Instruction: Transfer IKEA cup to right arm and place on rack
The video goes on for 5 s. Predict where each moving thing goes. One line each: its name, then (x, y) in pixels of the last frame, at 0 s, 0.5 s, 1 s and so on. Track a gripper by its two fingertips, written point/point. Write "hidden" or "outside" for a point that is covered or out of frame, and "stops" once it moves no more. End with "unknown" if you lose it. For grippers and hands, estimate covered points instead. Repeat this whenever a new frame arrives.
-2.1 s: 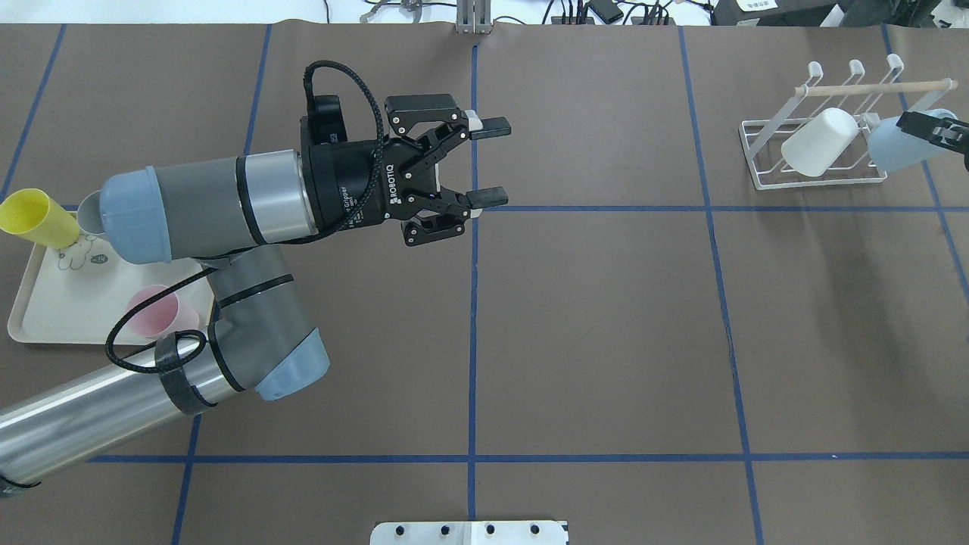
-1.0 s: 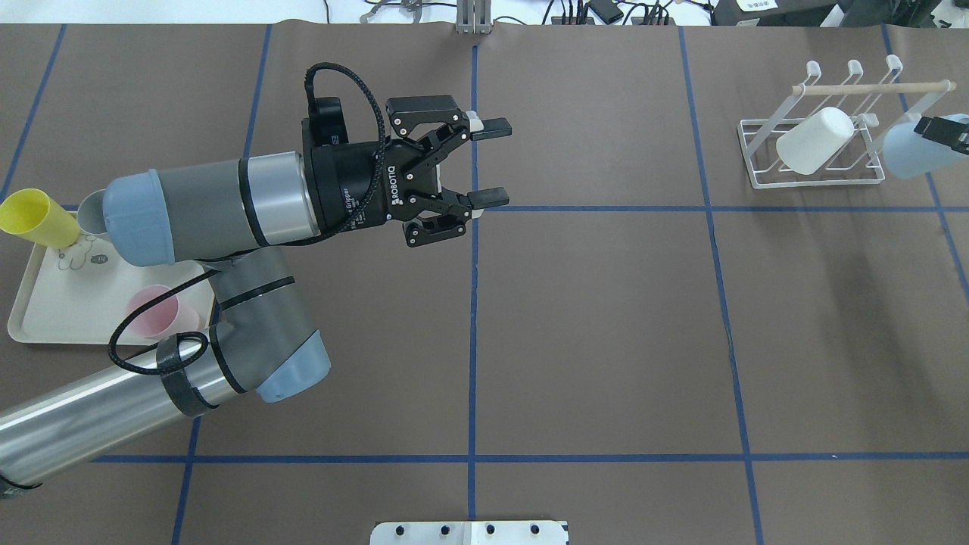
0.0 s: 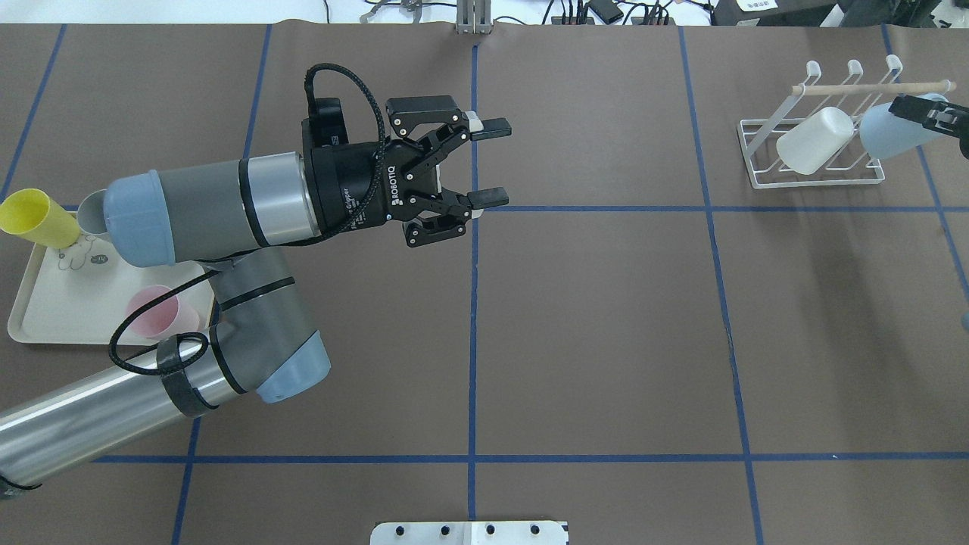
light blue cup: (902, 127) (900, 126) (893, 126) (877, 131) (858, 138) stops
robot's left gripper: (506, 192)/(507, 129) (505, 192)/(507, 130) (504, 193)/(506, 131) (504, 193)/(507, 132) (501, 190)/(504, 129) (395, 169)/(403, 129) (227, 178)/(249, 166) (140, 209)/(179, 206) (108, 257)/(152, 257) (110, 299)/(153, 300) (117, 317)/(158, 318)
robot's right gripper: (896, 103)/(933, 114) (892, 103)/(929, 114) (885, 104)/(923, 114) (872, 109)/(909, 118) (861, 110)/(911, 121) (860, 97)/(909, 110) (862, 101)/(916, 116) (853, 112)/(907, 126) (842, 126)/(895, 140) (831, 138)/(884, 151) (833, 143)/(885, 156)

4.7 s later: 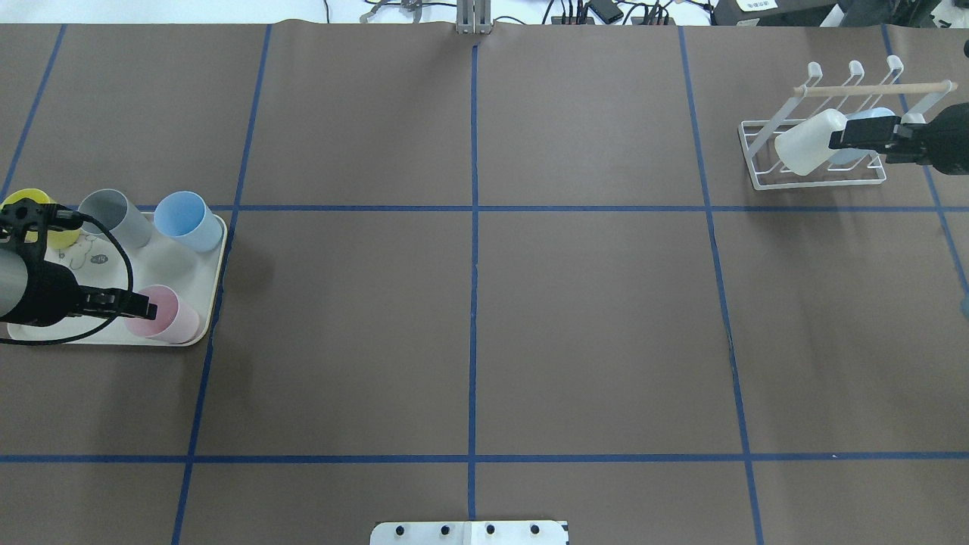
pink cup: (162, 313) (162, 313) (166, 314) (155, 302) (309, 232) (446, 166) (479, 146) (481, 149) (503, 152) (523, 157) (537, 160)
robot's left gripper: (112, 310)/(155, 312) (122, 319)/(158, 321) (140, 321)/(146, 321) (131, 307)/(133, 307) (249, 235)/(250, 234) (431, 187)/(433, 185) (458, 179)/(458, 177) (464, 189)/(463, 187) (488, 195)/(488, 193) (502, 195)/(501, 192) (514, 201)/(514, 199)
robot's right gripper: (832, 141)/(885, 154) (833, 144)/(885, 157) (835, 147)/(888, 160) (833, 150)/(884, 162) (772, 172)/(816, 190) (711, 159)/(732, 207) (645, 121)/(651, 196) (593, 90)/(594, 186) (577, 81)/(576, 184) (572, 87)/(571, 190) (568, 87)/(565, 190)

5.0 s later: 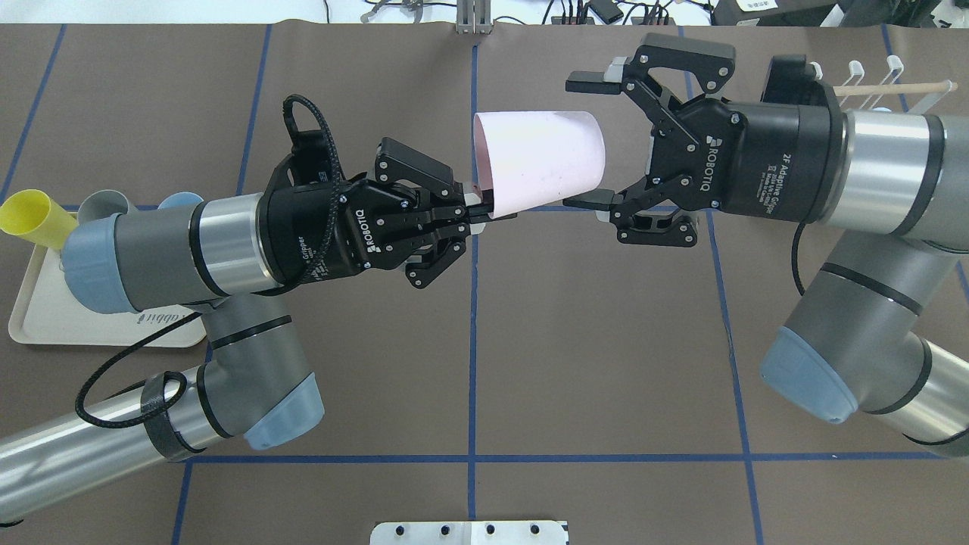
pink cup: (538, 160) (548, 155) (555, 153) (629, 118) (757, 94) (852, 94) (904, 104) (955, 115) (960, 110) (953, 109) (950, 113)
robot's left gripper: (515, 201)/(514, 199) (529, 197)/(529, 194) (532, 201)/(529, 175) (508, 195)/(496, 115) (478, 154)/(466, 77) (469, 147)/(462, 79) (466, 146)/(462, 82) (467, 152)/(464, 88) stops
robot's right gripper: (568, 87)/(565, 190) (564, 92)/(561, 187) (559, 101)/(556, 177) (609, 83)/(604, 157) (764, 30)/(769, 89) (864, 74)/(892, 103) (935, 112)/outside (965, 110)/outside (950, 81)/outside (944, 88)/outside (936, 93)/outside

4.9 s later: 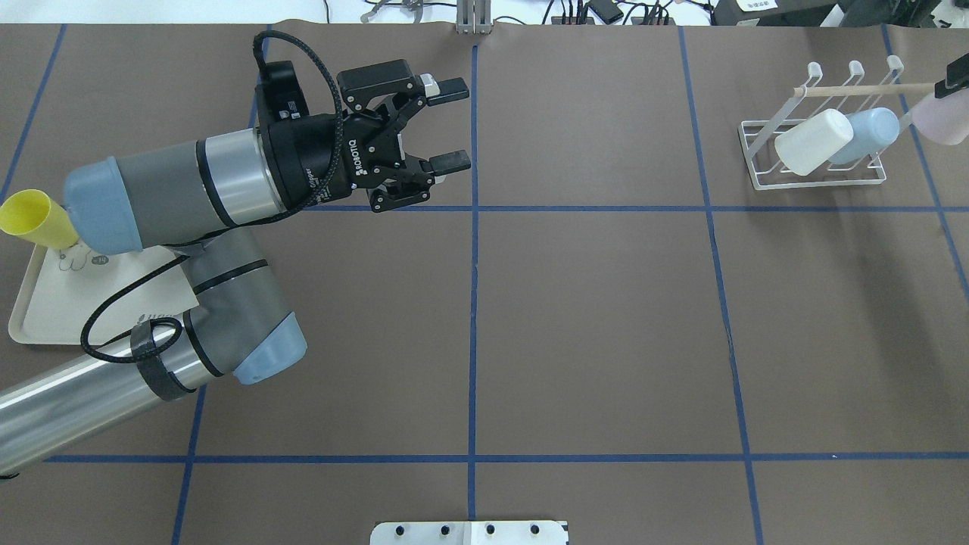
pink cup: (951, 112) (947, 115) (943, 117) (939, 123) (934, 129) (913, 136) (905, 140) stops
robot's left gripper: (468, 155)/(466, 91) (468, 155)/(465, 90) (467, 155)/(465, 90) (467, 155)/(465, 90) (467, 155)/(465, 90) (466, 151)/(463, 87) (442, 132)/(456, 81) (270, 73)/(302, 55) (59, 99)/(100, 116) outside/(16, 167) outside/(7, 195)
robot's right gripper: (937, 92)/outside (930, 97)/outside (928, 99)/outside (920, 106)/(962, 107) (913, 113)/(955, 113) (905, 112)/(951, 112) (897, 100)/(955, 100) (890, 94)/(948, 95) (884, 96)/(940, 97) (897, 123)/(952, 123) (896, 133)/(950, 133)

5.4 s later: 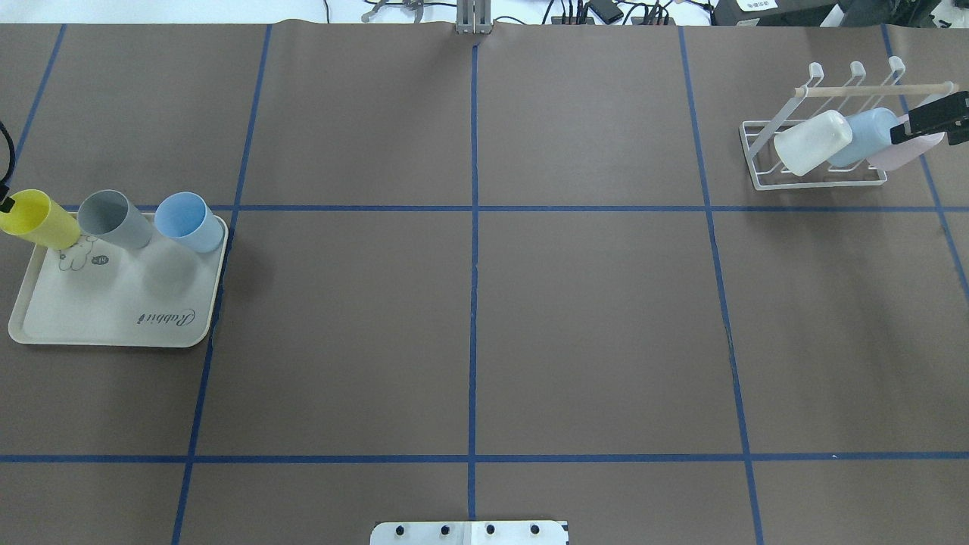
yellow cup: (38, 220) (38, 220) (38, 220) (38, 220) (13, 192) (0, 159) (28, 111) (144, 109) (315, 143) (436, 123) (433, 107)
robot's left gripper: outside/(10, 207) outside/(15, 212) outside/(29, 221) (7, 217)/(25, 223) (12, 213)/(14, 213) outside outside (142, 124)/(144, 123) (331, 165)/(333, 164) (413, 146)/(415, 144) (425, 124)/(425, 121)
robot's right gripper: (893, 138)/(945, 139) (896, 142)/(948, 142) (897, 143)/(949, 143) (898, 144)/(950, 145) (897, 143)/(949, 143) (897, 142)/(949, 142) (887, 128)/(939, 133) (809, 119)/(851, 141) (657, 101)/(691, 142) (600, 93)/(632, 148) (544, 53)/(567, 137)

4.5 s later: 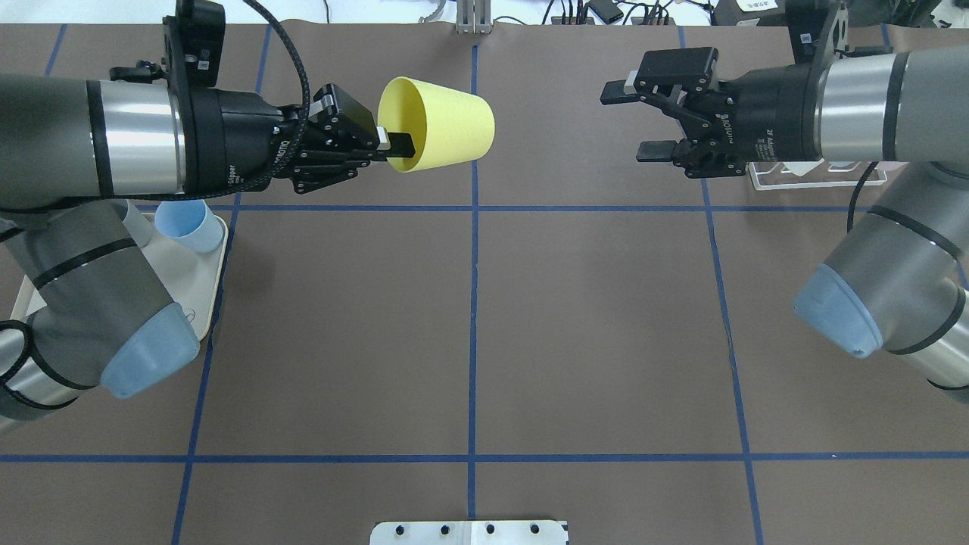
yellow cup: (436, 124) (433, 108) (431, 92) (454, 92) (478, 91) (495, 90) (500, 93) (534, 90) (598, 75) (700, 30) (827, 0)
robot's left gripper: (411, 147)/(412, 145) (426, 124)/(426, 121) (417, 124)/(417, 121) (428, 126)/(427, 123) (457, 133)/(456, 130) (483, 129)/(482, 126) (485, 132)/(484, 123) (467, 142)/(458, 91) (380, 84)/(372, 38) (365, 83)/(381, 52) (372, 78)/(393, 50)
robot's right gripper: (603, 95)/(635, 149) (548, 55)/(572, 137) (505, 35)/(523, 137) (509, 19)/(521, 128) (510, 18)/(521, 128) (508, 20)/(520, 130) (500, 38)/(509, 116) (518, 44)/(528, 118) (596, 28)/(616, 77) outside outside

